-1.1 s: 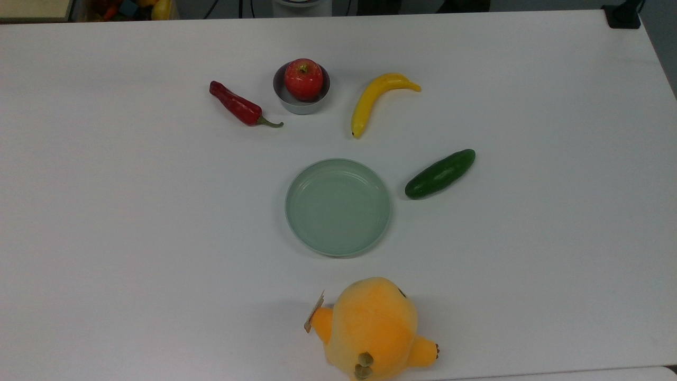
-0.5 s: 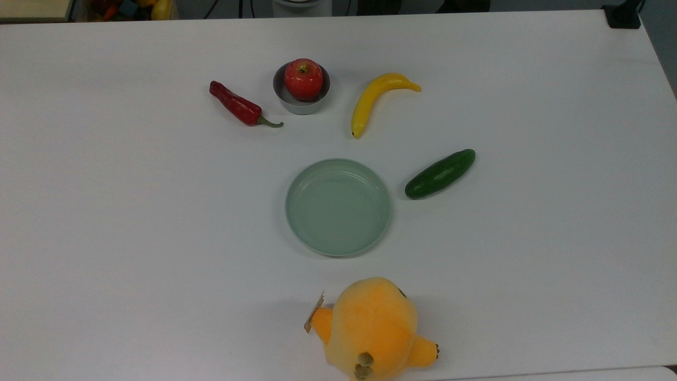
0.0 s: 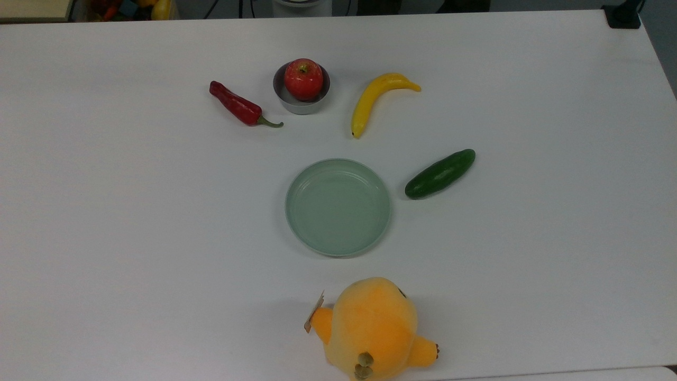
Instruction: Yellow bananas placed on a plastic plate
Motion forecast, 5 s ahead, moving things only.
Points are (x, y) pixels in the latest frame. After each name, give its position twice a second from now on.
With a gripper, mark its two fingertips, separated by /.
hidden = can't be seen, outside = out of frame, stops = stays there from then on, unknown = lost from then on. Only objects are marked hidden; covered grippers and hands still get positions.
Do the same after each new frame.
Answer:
gripper: outside (272, 14)/(329, 1) (331, 18)/(385, 12) (359, 24)/(406, 26) (368, 49)/(412, 53) (368, 72)/(409, 79) (364, 76)/(404, 84) (364, 79)/(398, 88) (371, 83)/(390, 88) (375, 85)/(387, 88) (379, 86)/(392, 90)

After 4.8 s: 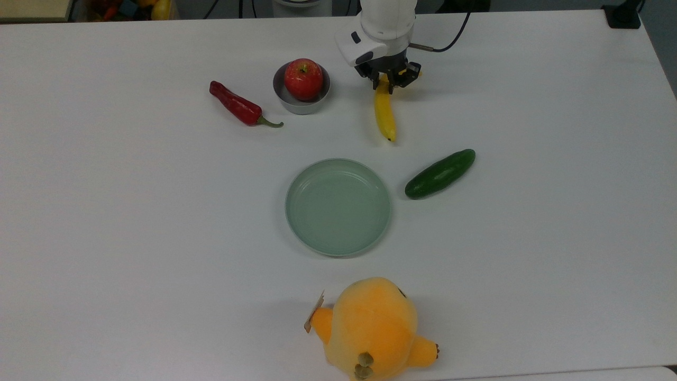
yellow banana: (388, 94) (387, 91) (352, 97) (324, 144) (330, 186) (329, 199) stops
gripper: (378, 87)/(391, 90) (378, 84)/(391, 87) (345, 82)/(360, 88) (318, 127)/(331, 134) (326, 168)/(338, 176) (326, 182)/(337, 189) (316, 172)/(349, 195) (312, 148)/(351, 172) (274, 57)/(316, 83) (268, 5)/(312, 26) outside/(314, 3)

